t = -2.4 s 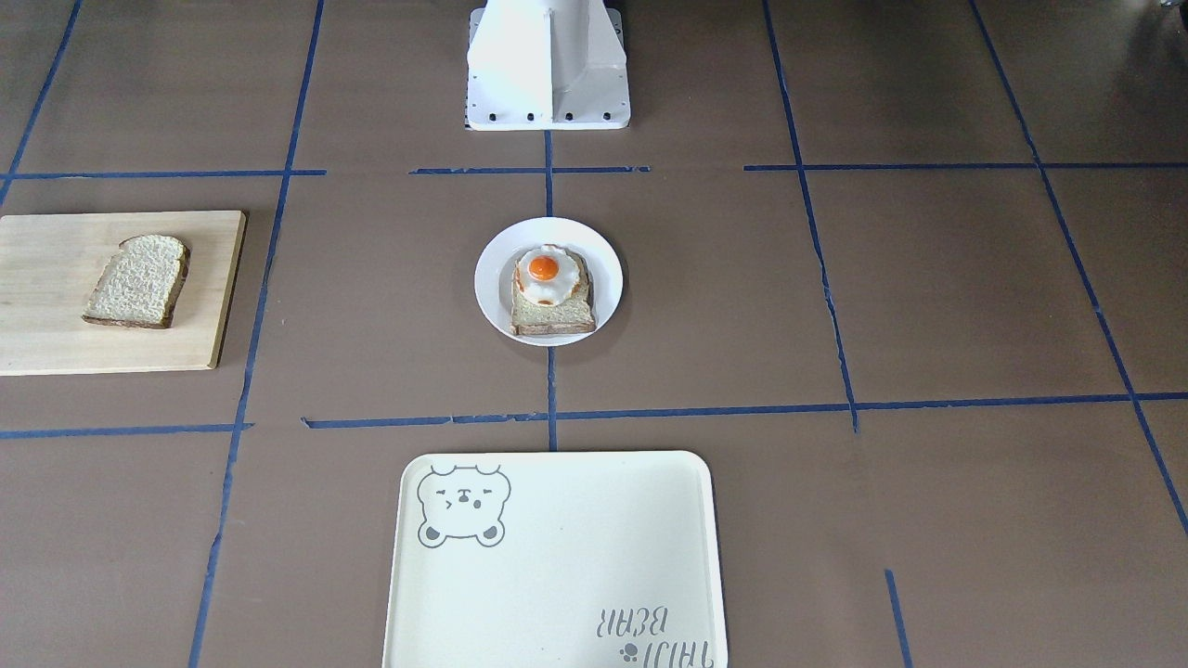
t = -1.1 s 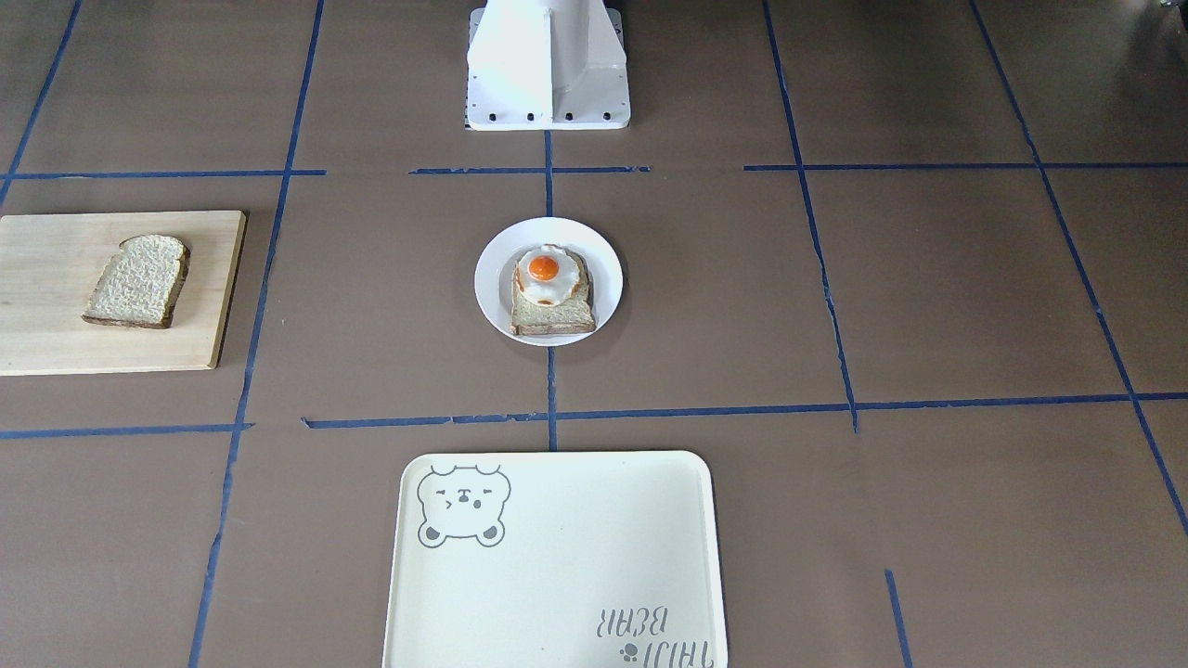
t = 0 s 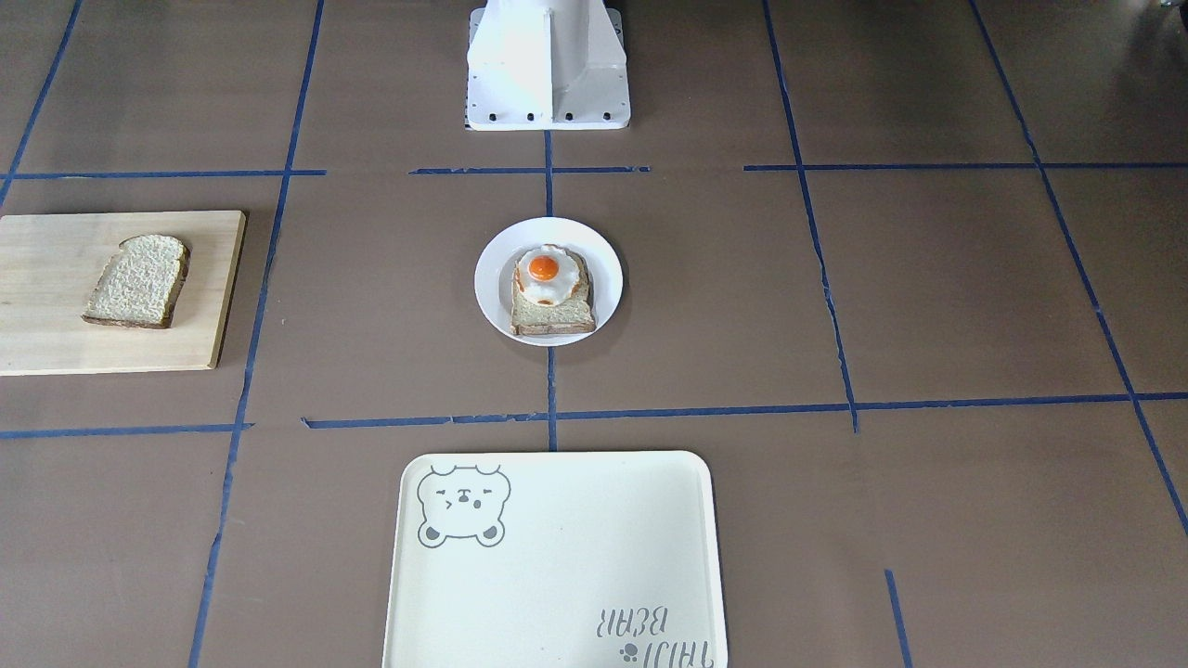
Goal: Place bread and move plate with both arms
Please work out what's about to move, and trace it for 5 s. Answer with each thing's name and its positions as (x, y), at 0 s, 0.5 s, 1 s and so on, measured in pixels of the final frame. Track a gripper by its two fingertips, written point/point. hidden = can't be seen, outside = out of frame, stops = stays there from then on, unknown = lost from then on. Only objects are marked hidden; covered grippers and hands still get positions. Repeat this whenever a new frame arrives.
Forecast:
plain bread slice: (139, 282) (139, 282) (139, 282) (139, 282) (139, 282) (139, 282) (139, 282) (141, 282) (146, 281) (152, 280) (190, 280)
robot's right gripper: outside (74, 264)/(14, 273) (118, 270)/(64, 279) (124, 272)/(85, 277) (124, 274)/(86, 277) (127, 274)/(93, 276) (125, 275)/(95, 276) (122, 276)/(97, 277) (113, 277)/(109, 277) (117, 274)/(114, 274) (136, 260)/(135, 260)

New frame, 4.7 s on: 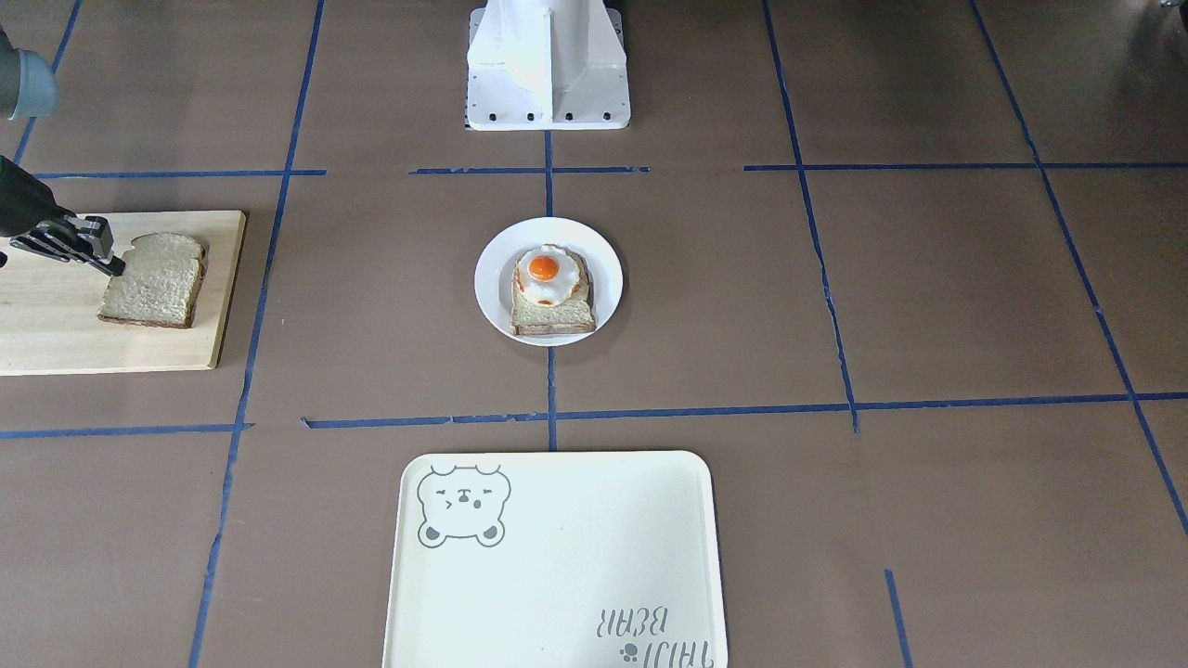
plain bread slice: (154, 280) (224, 279) (346, 266) (508, 245) (542, 251) (551, 263) (555, 271) stops
robot's right gripper: (121, 271)/(119, 271) (169, 256)/(167, 256) (338, 244)/(336, 245) (481, 227)/(479, 228) (522, 243)/(520, 244) (521, 255)/(520, 255) (519, 262)/(518, 262) (520, 266)/(519, 267) (516, 269)/(515, 270) (516, 270)/(514, 271) (528, 262)/(490, 276)

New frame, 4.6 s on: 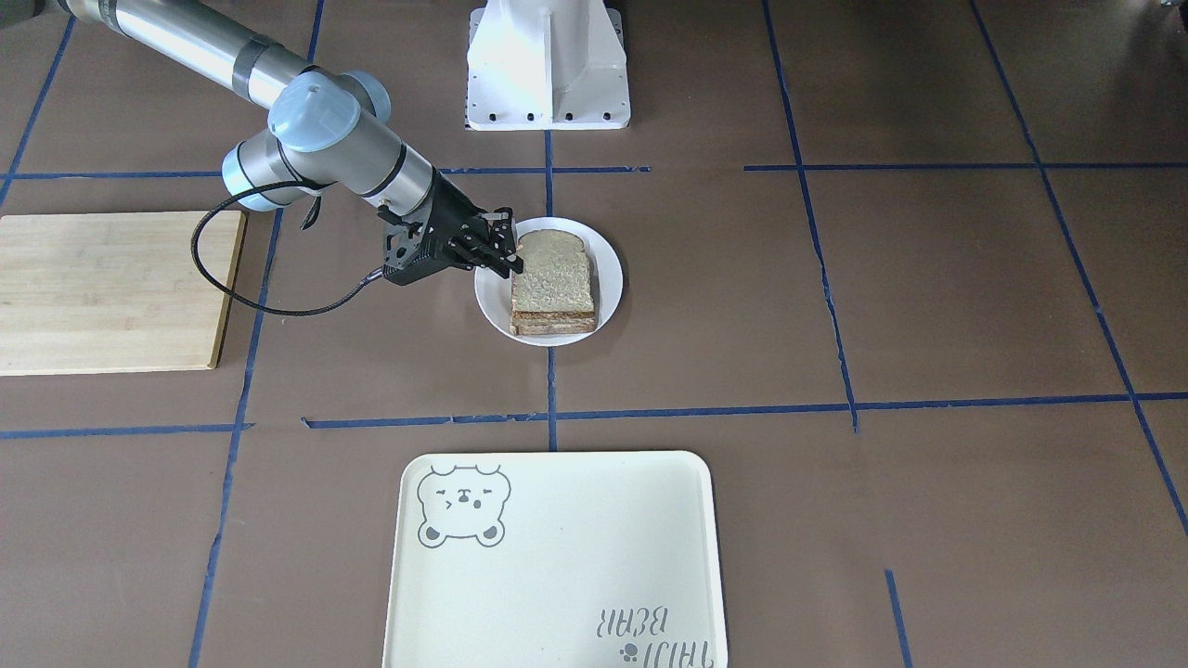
robot's left gripper: outside outside outside/(1120, 210) (1027, 240)/(969, 230) (841, 241)/(794, 239) (703, 243)/(666, 236) (661, 267)/(637, 252) (633, 270)/(615, 258) (630, 274)/(614, 265) (615, 277)/(600, 270) (603, 279)/(593, 274)
robot's right gripper: (517, 269)/(512, 271) (527, 260)/(481, 277) (428, 285)/(378, 298) (287, 307)/(238, 315) (154, 300)/(104, 308) (60, 297)/outside (11, 298)/outside stops

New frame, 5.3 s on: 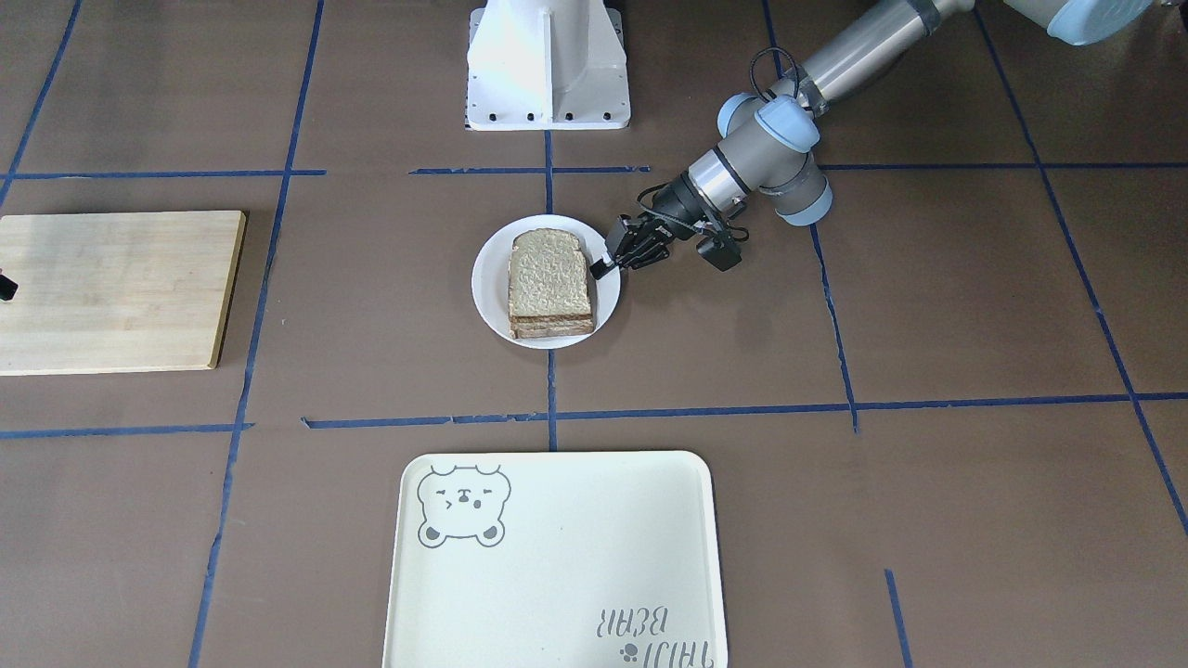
plain bread slice: (549, 276) (554, 311) (559, 346) (565, 412) (572, 478) (577, 536) stops
round white plate: (546, 282) (548, 318) (549, 354) (557, 417) (565, 481) (572, 538) stops
bread slice with egg topping: (551, 295) (557, 332) (562, 369) (569, 434) (577, 499) (583, 557) stops
robot's left gripper: (598, 277)/(592, 274) (586, 275)/(584, 274) (605, 335)/(603, 335) (612, 449)/(610, 450) (614, 494)/(612, 495) (615, 495)/(611, 497) (643, 480)/(633, 485) (724, 448)/(708, 454) (888, 368)/(843, 369) (1102, 324)/(1032, 313) outside/(1149, 273)
robot's right gripper: (12, 295)/outside (9, 293)/outside (3, 290)/outside (0, 286)/outside (0, 283)/outside (0, 282)/outside (1, 284)/outside outside outside outside outside

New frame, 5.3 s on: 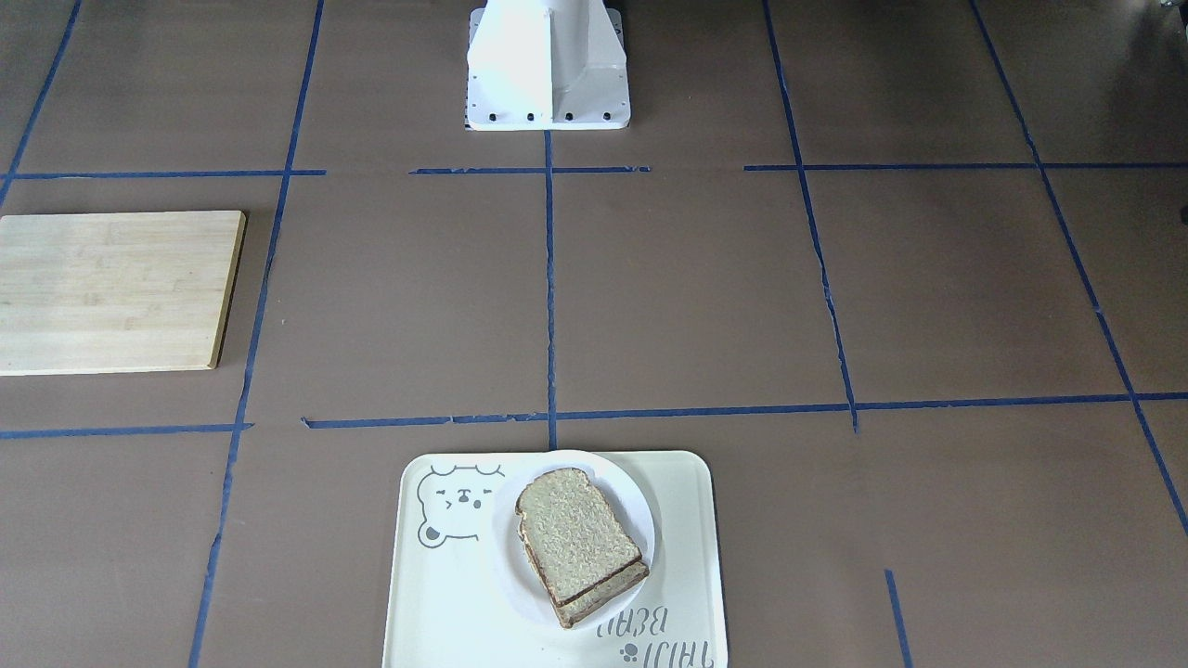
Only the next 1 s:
robot's left gripper: outside/(1185, 218) outside outside

